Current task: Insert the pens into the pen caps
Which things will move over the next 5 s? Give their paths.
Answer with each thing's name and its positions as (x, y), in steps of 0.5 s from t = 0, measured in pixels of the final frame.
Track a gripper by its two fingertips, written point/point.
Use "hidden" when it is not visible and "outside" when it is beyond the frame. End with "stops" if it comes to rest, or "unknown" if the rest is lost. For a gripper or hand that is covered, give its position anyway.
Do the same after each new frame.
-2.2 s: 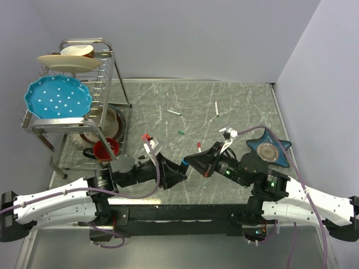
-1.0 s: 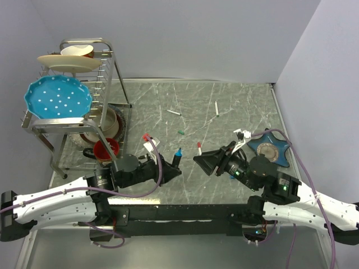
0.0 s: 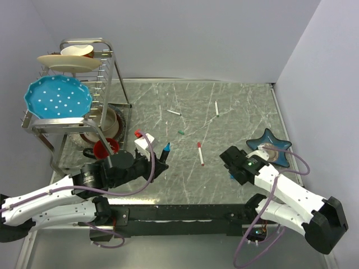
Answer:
black highlighter with blue tip: (164, 154) (165, 156) (166, 157) (166, 157) (164, 157) (163, 158) (160, 158) (158, 159) stops
robot's left gripper: (166, 164)/(168, 165) (167, 166)/(168, 167) (167, 167)/(169, 169) (167, 167)/(168, 169) (166, 167)/(167, 168) (165, 167)/(167, 168) (162, 168)/(164, 169) stops
robot's right gripper: (231, 166)/(240, 176) (233, 168)/(240, 179) (233, 168)/(238, 179) (234, 171)/(238, 180) (216, 159)/(222, 162) (196, 158)/(201, 155) (193, 173)/(195, 166) (195, 177)/(197, 167) (190, 171)/(196, 160) (192, 176)/(197, 165) (194, 179)/(197, 170)

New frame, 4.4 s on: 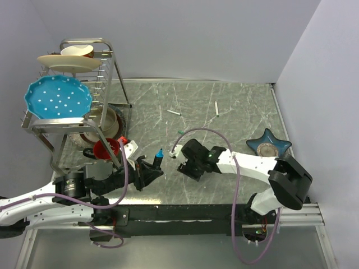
black highlighter with blue tip: (158, 160) (157, 160) (157, 160) (157, 160) (157, 160) (155, 159) (167, 160) (175, 163) (178, 161) (182, 158) (184, 156)
robot's left gripper: (162, 170)/(163, 171) (162, 170)/(163, 171) (161, 169)/(163, 171) (162, 169)/(163, 171) (161, 169)/(163, 171) (160, 168)/(162, 169) (170, 169)/(171, 171) (177, 172)/(178, 173) (183, 166)/(184, 167) (187, 165)/(188, 166) (186, 163)/(188, 164)
robot's right gripper: (192, 176)/(197, 165) (193, 178)/(197, 169) (194, 178)/(196, 172) (194, 177)/(197, 170) (193, 175)/(197, 169) (193, 174)/(196, 170) (194, 162)/(197, 158) (193, 139)/(198, 137) (195, 130)/(200, 130) (189, 132)/(194, 132) (186, 139)/(191, 139)

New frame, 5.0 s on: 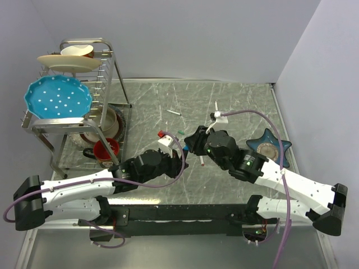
black highlighter with blue tip: (183, 155) (183, 156) (182, 156) (182, 152) (180, 154) (180, 165) (182, 171) (183, 171) (184, 172) stops
blue highlighter cap: (187, 146) (186, 148) (185, 148) (185, 144) (183, 146) (183, 158) (186, 163) (186, 165) (186, 166) stops
robot's left gripper: (186, 163)/(188, 164) (185, 164)/(186, 165) (185, 166)/(186, 167) (185, 161)/(186, 162) (184, 166)/(185, 168) (184, 179)/(185, 180) (185, 184)/(185, 185) (186, 185)/(186, 186) stops
robot's right gripper: (186, 139)/(191, 139) (184, 144)/(189, 144) (186, 146)/(191, 147) (182, 151)/(191, 151) (186, 153)/(198, 148) (183, 160)/(192, 148) (179, 163)/(186, 152) (180, 166)/(186, 156) (180, 166)/(181, 163) (179, 167)/(180, 165) (179, 169)/(181, 167)

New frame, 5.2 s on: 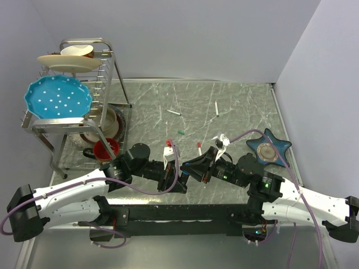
black highlighter with blue tip: (184, 176) (182, 179) (180, 178) (182, 173) (185, 158) (186, 135) (188, 153) hidden (192, 161) stops
blue highlighter cap: (186, 169) (185, 171) (184, 170) (186, 165) (189, 150) (187, 127) (189, 145) hidden hidden (193, 153) (193, 153)
robot's left gripper: (186, 187)/(187, 189) (184, 189)/(184, 190) (181, 187)/(181, 188) (181, 185)/(181, 186) (184, 154)/(184, 155) (190, 146)/(192, 146) (189, 163)/(191, 163) (184, 168)/(193, 166) (178, 157)/(196, 155) (171, 154)/(187, 158) (167, 152)/(181, 162)
robot's right gripper: (179, 170)/(181, 167) (179, 173)/(180, 171) (175, 169)/(176, 167) (176, 167)/(177, 166) (183, 177)/(189, 172) (198, 170)/(207, 167) (208, 168)/(218, 167) (210, 167)/(219, 167) (217, 152)/(228, 151) (227, 118)/(240, 122) (218, 101)/(227, 104)

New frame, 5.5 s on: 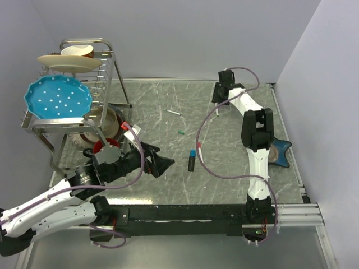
white pen with green tip: (217, 109) (217, 109) (217, 109) (216, 111) (215, 122) (210, 147) hidden (208, 146) (203, 148) (199, 154) (196, 158)
robot's left gripper: (160, 149)/(174, 160) (157, 150)/(169, 164) (157, 150)/(168, 165) (155, 149)/(166, 165) (155, 148)/(168, 160) (160, 150)/(175, 155) (166, 152)/(181, 152) (180, 147)/(194, 146) (193, 141)/(205, 141) (197, 140)/(205, 140) (200, 147)/(200, 147)
robot's right gripper: (215, 102)/(222, 103) (216, 108)/(222, 109) (217, 110)/(221, 111) (216, 113)/(218, 113) (217, 126)/(218, 126) (212, 152)/(214, 152) (212, 153)/(213, 153) (208, 153)/(210, 153) (203, 152)/(205, 152) (201, 154)/(203, 153) (195, 159)/(200, 158)

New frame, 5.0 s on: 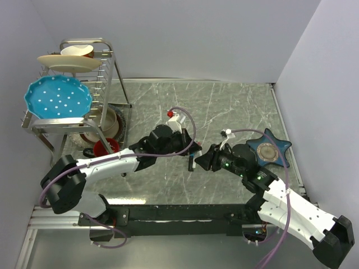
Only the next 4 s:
white pen with green tip: (196, 158) (199, 159) (206, 154) (217, 155) (227, 156) (230, 156) stops
robot's left gripper: (200, 147)/(201, 147) (203, 147)/(204, 147) (185, 139)/(198, 136) (182, 127)/(197, 132) (182, 122)/(192, 131) (182, 128)/(190, 136) (180, 129)/(188, 137) (180, 132)/(186, 138) (180, 134)/(185, 139)
robot's right gripper: (195, 159)/(200, 158) (194, 161)/(195, 160) (201, 159)/(202, 159) (211, 160)/(212, 159) (221, 160)/(223, 159) (223, 160)/(224, 159) (225, 159)/(226, 158) stops

